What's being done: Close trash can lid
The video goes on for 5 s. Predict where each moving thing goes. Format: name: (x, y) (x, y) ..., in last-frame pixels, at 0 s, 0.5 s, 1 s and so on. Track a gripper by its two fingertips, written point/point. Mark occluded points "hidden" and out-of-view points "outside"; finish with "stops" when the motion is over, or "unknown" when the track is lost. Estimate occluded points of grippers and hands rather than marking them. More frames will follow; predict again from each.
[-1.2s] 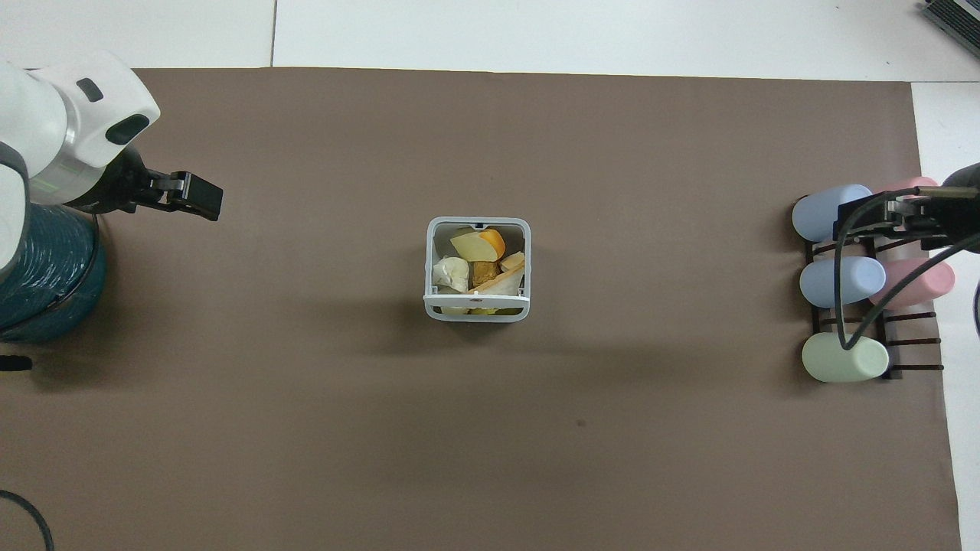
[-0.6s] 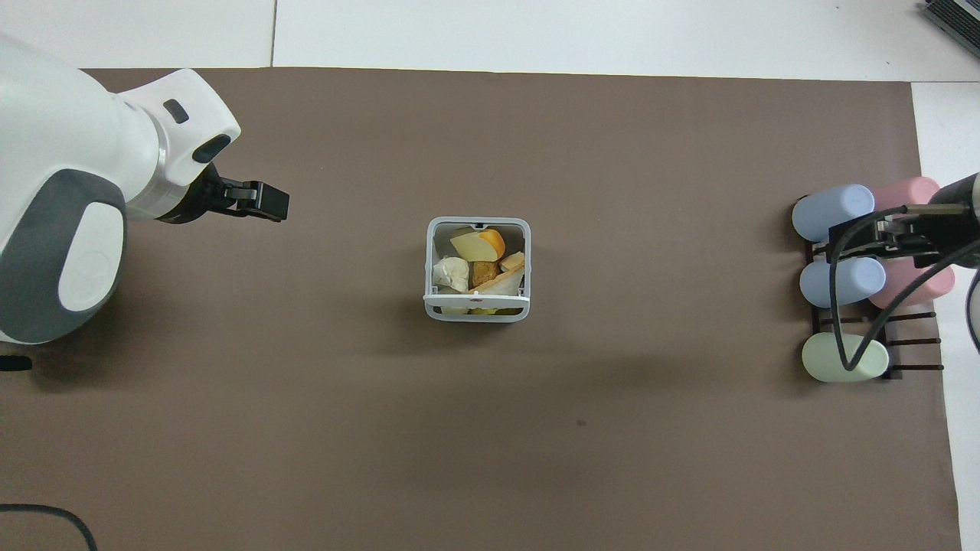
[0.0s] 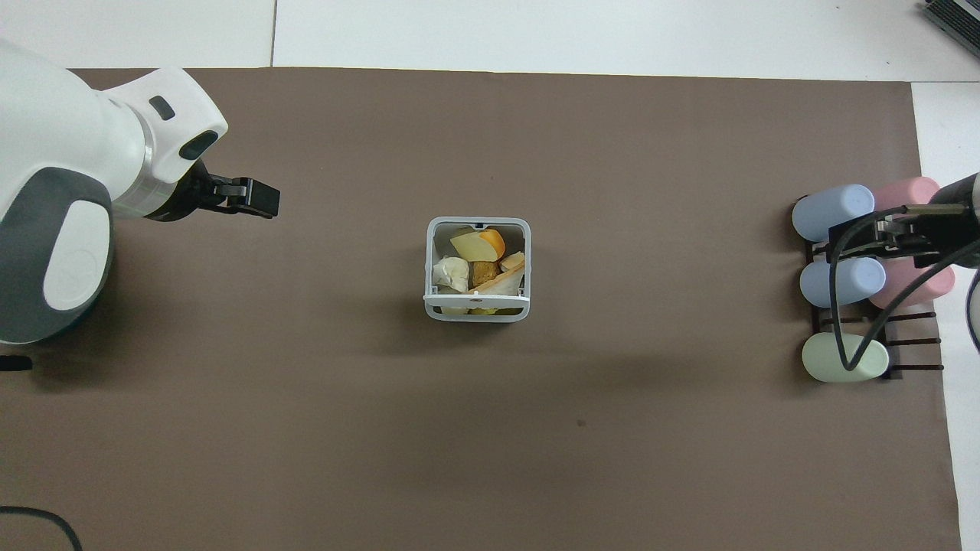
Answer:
white trash can lid: (478, 305) (478, 305) (478, 305) (478, 305) (478, 297) (478, 275) stops
robot's left gripper: (267, 207)/(192, 201) (387, 253)/(314, 244) (419, 327)/(386, 320) (449, 365)/(437, 363) (493, 315)/(482, 315) (471, 248)/(462, 250) (484, 232)/(478, 233) (485, 228)/(480, 229) (466, 217)/(461, 218) (385, 194)/(379, 194) (226, 181)/(217, 180)

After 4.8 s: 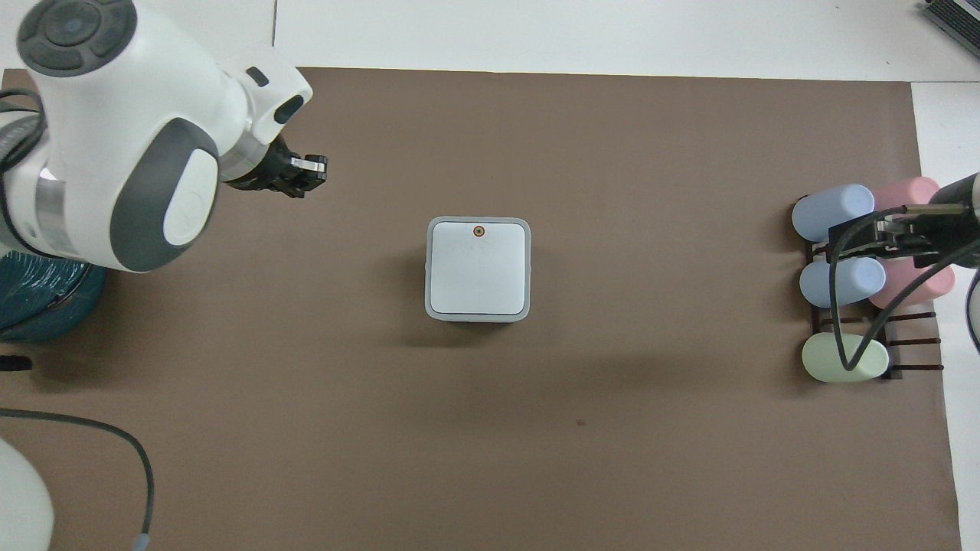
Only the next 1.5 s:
robot's left gripper: (298, 187)/(291, 187) (178, 185)/(155, 182) (203, 183)/(130, 173) (200, 169)/(127, 161)

